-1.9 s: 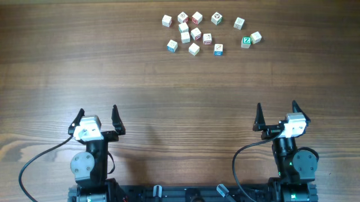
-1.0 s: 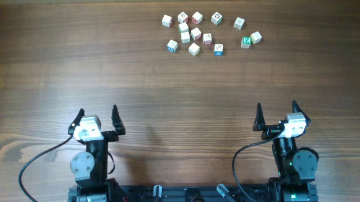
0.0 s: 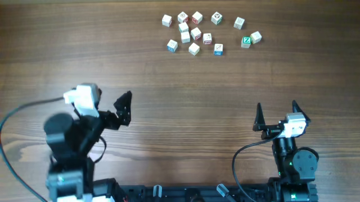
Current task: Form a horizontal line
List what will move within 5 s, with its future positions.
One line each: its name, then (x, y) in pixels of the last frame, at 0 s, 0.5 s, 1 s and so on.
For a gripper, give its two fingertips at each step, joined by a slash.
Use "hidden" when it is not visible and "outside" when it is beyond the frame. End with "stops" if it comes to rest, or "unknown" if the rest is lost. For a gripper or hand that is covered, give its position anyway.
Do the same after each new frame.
white letter block: (186, 38) (186, 38) hidden hidden hidden hidden (169, 54) (176, 69) (182, 84) stops
robot's left gripper: (99, 89)/(129, 93) (122, 83)/(146, 83) (152, 25)/(177, 29) (173, 26)/(192, 29) (180, 33)/(194, 35) (182, 35)/(185, 36) (176, 31)/(181, 32) (173, 69)/(179, 69) (181, 78)/(186, 77) (171, 81)/(185, 80) (177, 82)/(183, 81)

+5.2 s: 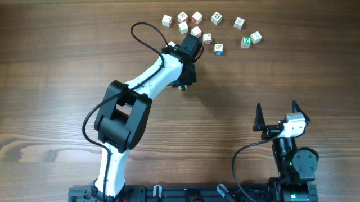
white block with green markings: hidden hidden hidden hidden (194, 49) hidden (198, 74) (199, 85) stops
robot's left gripper: (178, 81)/(184, 80) (180, 76)/(186, 76) (176, 75)/(189, 77) (176, 23)/(203, 24) (182, 41)/(202, 48) (191, 48)/(196, 50) (196, 72)/(203, 73) (188, 82)/(197, 81) (189, 66)/(214, 68) (193, 26)/(217, 22) (200, 40)/(212, 38)

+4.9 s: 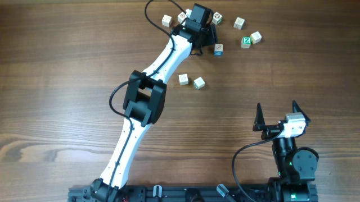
white block with green markings: (199, 83) (199, 83) (199, 83) (187, 86) stops
white block with red markings: hidden hidden (211, 77) (206, 84) (206, 84) (206, 84) (206, 84) (206, 84) (206, 84) (206, 84) hidden
robot's left gripper: (200, 39)/(215, 36) (195, 49)/(200, 49) (208, 78)/(213, 78) (195, 84)/(220, 84) (164, 72)/(194, 72) (74, 87)/(108, 74) (59, 149)/(91, 126) stops
robot's right gripper: (259, 104)/(291, 101) (259, 104)/(291, 101) (259, 104)/(291, 101) (259, 104)/(291, 101) (259, 104)/(291, 101) (259, 104)/(291, 101) (259, 104)/(291, 101) (259, 104)/(291, 101) (239, 116)/(248, 112) (229, 98)/(244, 104) (192, 89)/(194, 89)

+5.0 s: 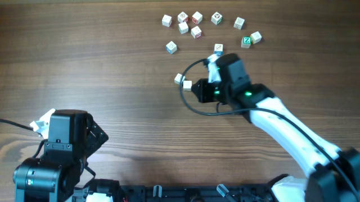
robot's right gripper: (192, 89)/(194, 89) (189, 96)/(189, 96) (190, 91)/(191, 91) (189, 92)/(189, 92) (184, 86)/(184, 86) (203, 92)/(203, 92) (220, 83)/(221, 83) (210, 83)/(211, 83) (206, 80)/(206, 80) (204, 75)/(204, 75) (207, 83)/(207, 83)

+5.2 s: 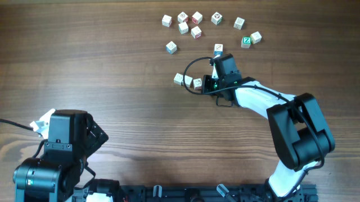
robot's right gripper: (204, 86)/(205, 86) (203, 89)/(203, 89) (202, 88)/(202, 88) (200, 88)/(200, 88) (202, 91)/(225, 97) (178, 74)/(202, 85) (173, 74)/(197, 81) (174, 75)/(199, 80) (177, 79)/(200, 84) (176, 81)/(200, 80) (181, 78)/(205, 77)

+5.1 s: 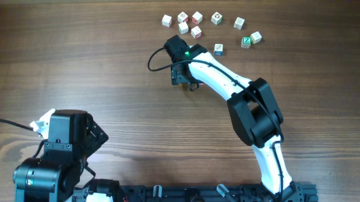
robot's right gripper: (181, 79)/(205, 77) (182, 81)/(206, 78) (181, 80)/(205, 80) (181, 79)/(206, 80) (178, 59)/(193, 61) (178, 48)/(186, 49) (185, 59)/(185, 59) (185, 68)/(185, 68) (186, 70)/(186, 70) (186, 71)/(186, 71) (174, 70)/(174, 70)

